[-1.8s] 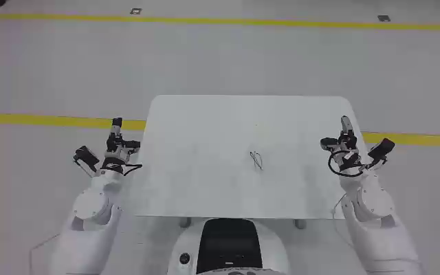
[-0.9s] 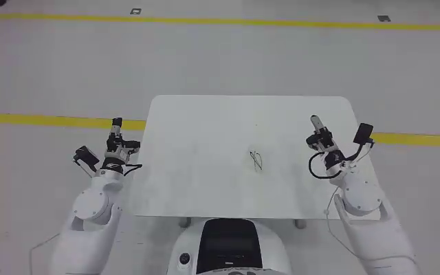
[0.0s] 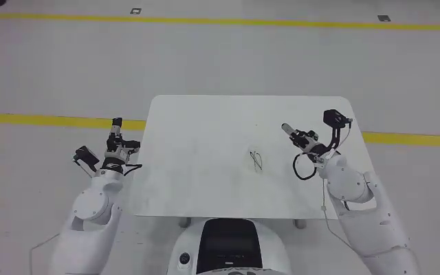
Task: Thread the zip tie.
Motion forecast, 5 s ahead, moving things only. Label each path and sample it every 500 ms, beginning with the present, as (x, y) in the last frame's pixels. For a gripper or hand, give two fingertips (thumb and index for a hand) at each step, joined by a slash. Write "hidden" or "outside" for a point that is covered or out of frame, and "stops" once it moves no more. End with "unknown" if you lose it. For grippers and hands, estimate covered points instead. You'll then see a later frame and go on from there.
robot's right gripper: (281, 124)/(306, 136) (276, 126)/(303, 136) (255, 139)/(291, 136) (252, 144)/(288, 134) (240, 158)/(274, 140) (239, 159)/(271, 139) (236, 164)/(267, 148) (235, 163)/(267, 149) (233, 160)/(266, 150) (233, 161)/(266, 152) (233, 163)/(265, 153)

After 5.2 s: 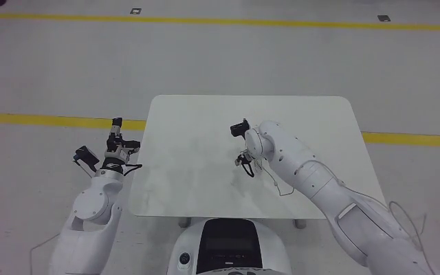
robot's right gripper: (234, 164)/(266, 153) (242, 162)/(260, 157) (252, 161)/(252, 161) (251, 161)/(253, 161) (252, 161)/(253, 160) (252, 161)/(253, 160) (251, 161)/(255, 160) (251, 158)/(252, 158) (253, 158)/(256, 157) (254, 160)/(255, 160) (252, 156)/(252, 156)

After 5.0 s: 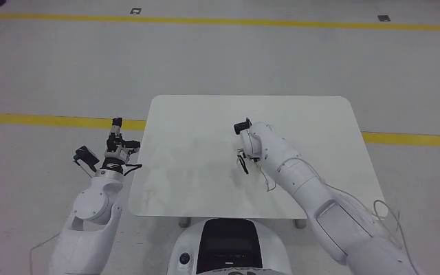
black zip tie: (254, 161) (254, 160) (251, 157) (243, 154) (235, 152) (234, 149) (234, 141) (234, 140) (234, 140) (234, 139) (231, 137)
robot's left gripper: (133, 143)/(116, 119) (133, 143)/(116, 119) (133, 143)/(116, 119) (133, 143)/(116, 119) (133, 143)/(116, 119) (133, 143)/(116, 119) (133, 143)/(116, 119) (133, 143)/(116, 119) (133, 143)/(116, 119) (138, 142)/(123, 120) (140, 143)/(126, 122)
robot's right gripper: (252, 156)/(252, 156) (253, 155)/(253, 155) (248, 153)/(248, 153) (242, 151)/(243, 151) (233, 148)/(234, 148) (233, 148)/(233, 148) (233, 138)/(234, 138) (235, 137)/(236, 137) (235, 137)/(236, 137) (234, 135)/(234, 136) (233, 134)/(233, 134)

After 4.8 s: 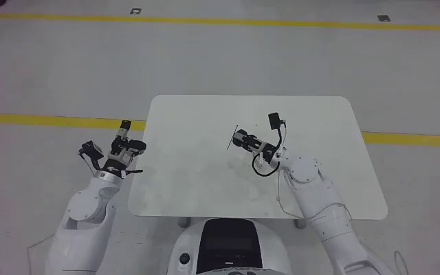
black zip tie: (232, 137) (228, 136) (223, 135) (219, 134) (215, 134) (211, 134) stops
robot's left gripper: (140, 143)/(126, 122) (154, 147)/(149, 128) (161, 148)/(161, 129) (188, 155)/(190, 139) (195, 157)/(197, 141) (199, 152)/(200, 138) (201, 149)/(200, 135) (200, 150)/(200, 135) (200, 148)/(199, 134) (203, 143)/(203, 136) (205, 143)/(205, 138)
robot's right gripper: (233, 134)/(233, 134) (228, 134)/(228, 134) (224, 132)/(224, 132) (219, 131)/(219, 131) (218, 130)/(218, 130) (213, 129)/(213, 129) (210, 132)/(210, 132) stops

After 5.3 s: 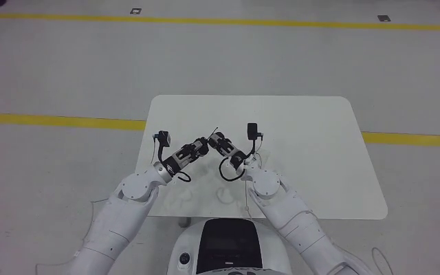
black zip tie: (209, 137) (207, 139) (206, 141) (203, 146) (199, 153) (193, 162) (195, 163) (195, 164) (194, 166) stops
robot's left gripper: (205, 143)/(205, 139) (205, 142)/(205, 140) (205, 141)/(205, 141) (196, 146)/(196, 146) (196, 153)/(196, 152) (189, 163)/(189, 163) (191, 163)/(191, 163) (189, 167)/(189, 167) (190, 167)/(190, 167) (192, 170)/(192, 170) (192, 171)/(192, 170)
robot's right gripper: (211, 134)/(211, 134) (210, 136)/(210, 136) (208, 137)/(209, 137) (215, 127)/(218, 142) (216, 128)/(218, 149) (209, 142)/(215, 162) (207, 146)/(213, 166) (205, 153)/(211, 172) (206, 149)/(211, 168) (209, 148)/(211, 170) (207, 154)/(209, 167)

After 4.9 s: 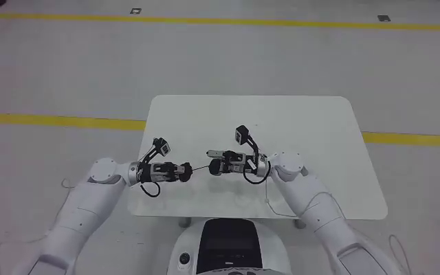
robot's left gripper: (192, 171)/(192, 170) (192, 171)/(192, 170) (192, 171)/(192, 170) (192, 171)/(192, 170) (192, 172)/(192, 170) (189, 178)/(184, 162) (194, 178)/(187, 162) (200, 178)/(192, 163) stops
robot's right gripper: (209, 151)/(210, 168) (205, 160)/(206, 167) (207, 162)/(208, 166) (206, 165)/(207, 165) (207, 163)/(207, 163) (211, 155)/(211, 155) (206, 158)/(206, 158) (205, 159)/(205, 160) stops

